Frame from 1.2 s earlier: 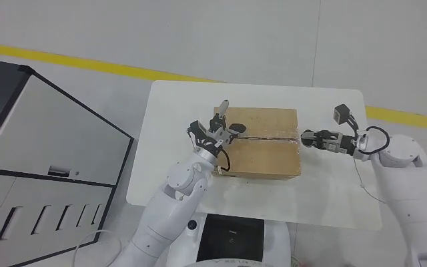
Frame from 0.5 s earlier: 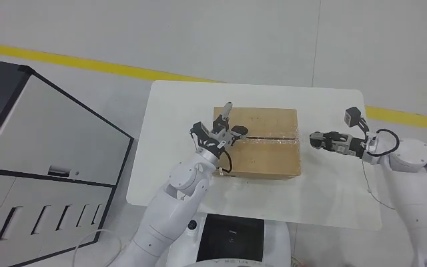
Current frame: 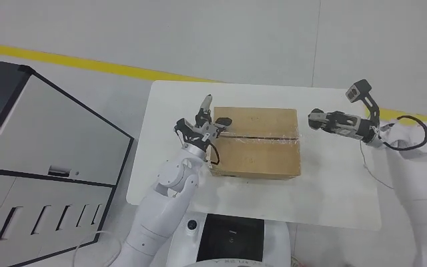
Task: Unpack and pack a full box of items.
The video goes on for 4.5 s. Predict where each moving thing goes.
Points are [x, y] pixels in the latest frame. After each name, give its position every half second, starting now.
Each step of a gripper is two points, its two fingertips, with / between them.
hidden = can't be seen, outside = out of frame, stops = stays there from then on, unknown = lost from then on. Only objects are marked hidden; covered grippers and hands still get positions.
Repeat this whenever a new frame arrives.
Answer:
robot's left gripper: [228, 119]/[207, 94] [201, 122]/[173, 99] [205, 122]/[179, 98] [211, 121]/[187, 96] [217, 120]/[194, 95] [218, 119]/[196, 93] [198, 119]/[171, 97] [192, 120]/[163, 98] [195, 119]/[167, 98] [202, 115]/[176, 92]
robot's right gripper: [307, 115]/[307, 115] [250, 132]/[250, 132] [252, 137]/[252, 137] [265, 139]/[265, 139] [280, 139]/[280, 139] [300, 130]/[300, 130] [245, 130]/[246, 130] [231, 134]/[231, 134] [240, 135]/[240, 135] [256, 136]/[256, 136]

